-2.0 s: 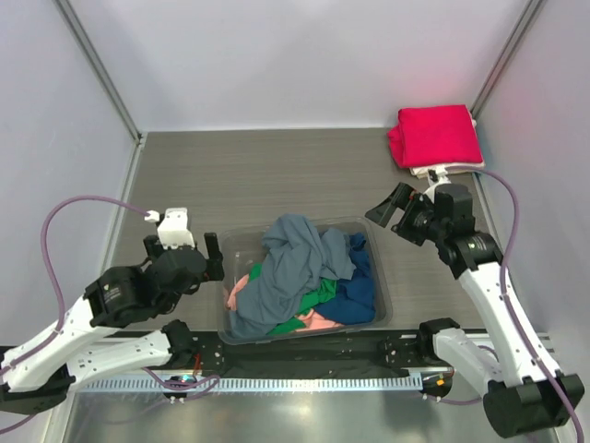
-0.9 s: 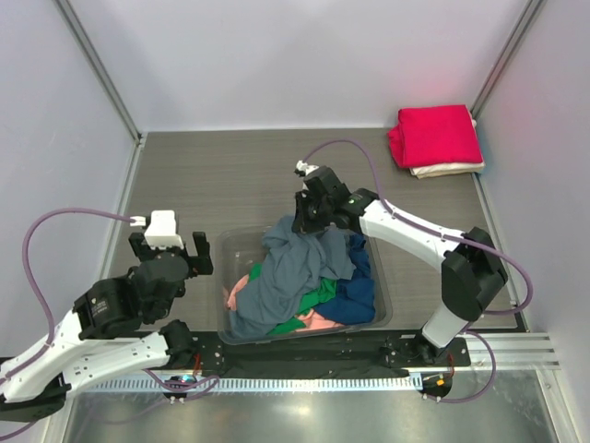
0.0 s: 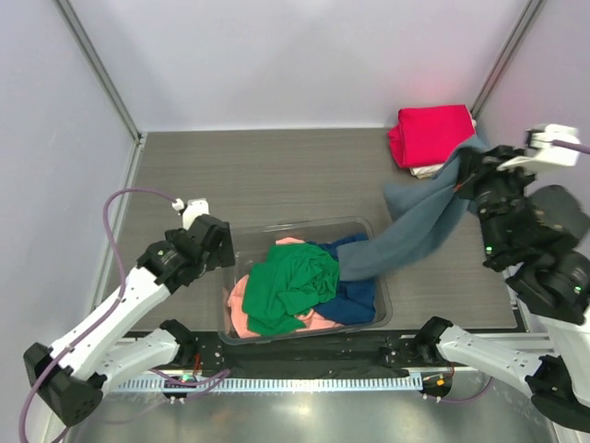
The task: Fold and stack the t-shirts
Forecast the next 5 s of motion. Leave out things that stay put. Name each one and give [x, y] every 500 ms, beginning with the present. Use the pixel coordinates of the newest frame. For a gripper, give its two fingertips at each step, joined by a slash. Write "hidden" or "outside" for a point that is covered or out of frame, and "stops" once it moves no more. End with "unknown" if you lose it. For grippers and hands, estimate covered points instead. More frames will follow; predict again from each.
slate grey t-shirt: [415, 220] [409, 222] [395, 232] [378, 243] [376, 247] [380, 249] [382, 252] [380, 255] [379, 257] [367, 240] [305, 178]
clear plastic bin: [303, 280] [263, 253] [205, 229] [191, 249] [191, 249] [189, 249] [153, 261] [137, 256] stops
green t-shirt: [289, 287] [253, 261] [201, 237] [190, 257] [190, 258] [189, 258] [167, 265] [146, 268] [152, 266] stops
navy blue t-shirt: [347, 281] [303, 238] [236, 197] [211, 210] [210, 210] [208, 210] [162, 217] [134, 218] [151, 220] stops
salmon pink t-shirt: [280, 295] [247, 271] [200, 251] [195, 270] [195, 270] [194, 270] [168, 278] [148, 281] [152, 278] stops
robot's left gripper: [191, 259]/[227, 253] [224, 271]/[226, 270] [149, 273]/[150, 269] [124, 299]/[137, 262] [171, 240]/[194, 216] [228, 241]/[257, 239] [209, 235]/[210, 235] [182, 233]/[183, 233] [177, 234]/[201, 243] [174, 198]/[211, 199] [184, 208]/[222, 205]
robot's right gripper: [460, 144]/[461, 144] [458, 164]/[459, 164] [443, 165]/[444, 165] [393, 176]/[394, 176] [390, 189]/[391, 189] [407, 193]/[408, 193] [412, 196]/[413, 196] [404, 202]/[405, 202] [399, 204]/[400, 204] [342, 186]/[343, 186] [370, 144]/[379, 141]

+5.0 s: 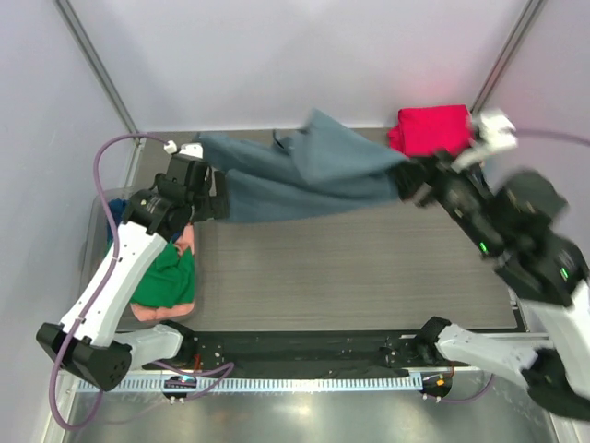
slate grey t-shirt: [301, 174] [305, 267] [305, 268] [305, 268] [305, 268] [301, 263] [294, 250] [318, 244] [317, 244] [316, 244] [310, 236]
robot's left gripper: [184, 210]/[222, 206] [206, 245]/[238, 241] [227, 264]/[253, 260] [265, 249]/[285, 248] [276, 264]/[289, 264] [281, 258]/[282, 258] [246, 170]/[246, 170] [230, 212]/[230, 212] [228, 210]/[228, 210] [225, 209]/[226, 209] [212, 195]/[212, 195]
robot's right gripper: [380, 157]/[398, 153] [373, 246]/[408, 253] [333, 262]/[362, 263] [337, 255]/[366, 254] [345, 250]/[374, 250] [357, 263]/[365, 263] [392, 227]/[392, 227] [392, 232]/[420, 240] [368, 254]/[393, 261] [386, 256]/[388, 257] [403, 219]/[404, 219]

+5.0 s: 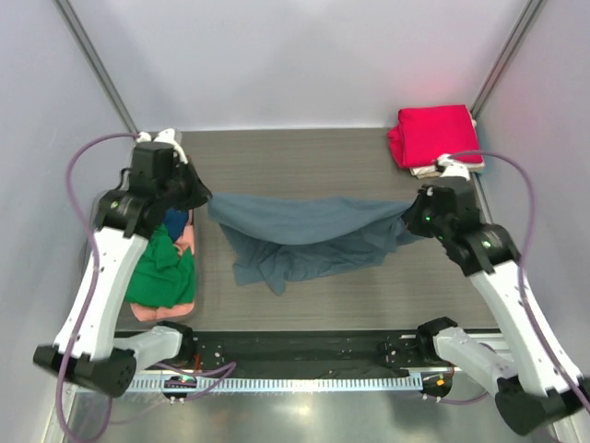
slate grey t-shirt: [310, 236] [317, 253] [315, 269] stops
robot's left gripper: [210, 192]/[210, 192] [205, 163]/[205, 163] [221, 212]/[236, 203] [226, 230]/[238, 225] [229, 228]/[238, 225] [230, 234]/[238, 231] [233, 238]/[240, 234] [230, 238]/[238, 234] [231, 231]/[239, 227] [237, 230]/[237, 229] [231, 197]/[231, 197]
robot's right gripper: [406, 216]/[407, 216] [412, 195]/[413, 195] [379, 202]/[407, 208] [368, 255]/[388, 262] [372, 248]/[391, 254] [376, 247]/[390, 252] [378, 249]/[379, 250] [375, 250]/[377, 250] [373, 250]/[375, 250] [373, 250]/[374, 250] [381, 223]/[383, 224]

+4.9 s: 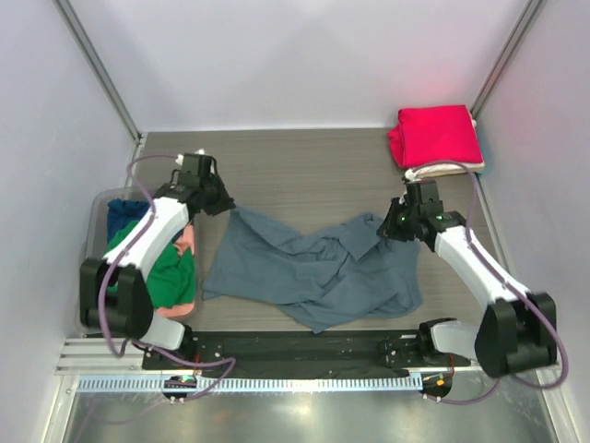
slate grey t-shirt: [315, 269] [313, 250] [354, 266] [318, 243] [310, 258] stops
robot's left gripper: [234, 205]/[234, 205] [190, 173]/[190, 173] [132, 181]/[132, 181] [211, 149]/[212, 148] [212, 173]/[235, 160] [202, 216]/[227, 210] [199, 224]/[223, 220] [200, 224]/[223, 220] [200, 223]/[223, 220] [200, 223]/[223, 220] [222, 213]/[243, 207]
robot's right gripper: [379, 232]/[380, 232] [434, 187]/[436, 187] [579, 224]/[582, 224] [377, 112]/[395, 113] [369, 143]/[394, 145] [349, 174]/[367, 178] [348, 167]/[365, 171] [350, 170]/[366, 174] [353, 173]/[357, 174] [312, 146]/[324, 153] [363, 156]/[387, 163]

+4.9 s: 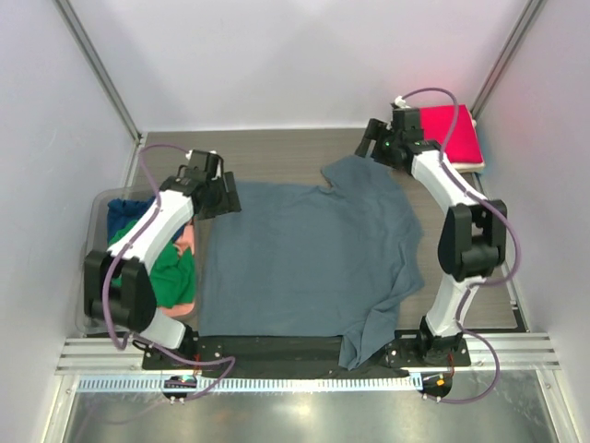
slate grey t-shirt: [310, 257] [310, 257] [307, 228] [306, 215] [306, 214] [306, 214] [306, 214] [311, 215] stops
robot's left gripper: [217, 215]/[239, 209] [236, 209]/[256, 203] [233, 178]/[250, 170] [227, 166]/[246, 155] [217, 196]/[241, 186] [231, 234]/[254, 226] [230, 246]/[252, 238] [227, 245]/[248, 236] [221, 254]/[242, 245] [218, 266]/[239, 257] [219, 268]/[239, 259]
robot's right gripper: [356, 154]/[379, 161] [371, 199]/[395, 204] [363, 164]/[385, 168] [358, 145]/[381, 151] [361, 198]/[386, 203] [357, 249]/[374, 249] [374, 250]/[374, 250] [413, 253]/[436, 277] [378, 254]/[399, 268] [351, 282]/[364, 287] [349, 284]/[360, 288]

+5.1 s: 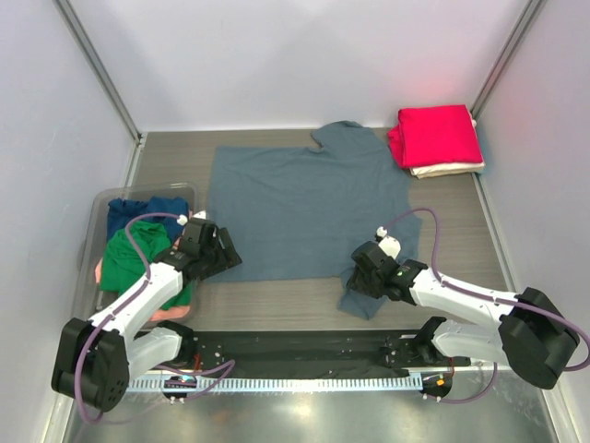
slate grey t-shirt: [313, 215] [313, 215] [313, 215] [313, 215] [313, 215] [313, 213] [313, 212] [313, 210] [313, 201] [313, 191] [313, 189]
robot's left gripper: [219, 268]/[239, 259] [218, 269]/[239, 259] [219, 269]/[239, 259] [219, 271]/[239, 261] [218, 272]/[238, 262] [218, 272]/[238, 263] [218, 282]/[238, 272] [221, 275]/[221, 275] [223, 235]/[223, 235] [221, 217]/[221, 217] [212, 209]/[234, 199]
robot's right gripper: [349, 283]/[360, 288] [359, 286]/[371, 292] [354, 282]/[369, 287] [359, 284]/[359, 284] [353, 287]/[376, 291] [360, 291]/[360, 291] [371, 283]/[372, 283] [375, 282]/[375, 282] [381, 245]/[382, 245] [373, 209]/[374, 210] [366, 192]/[393, 194]

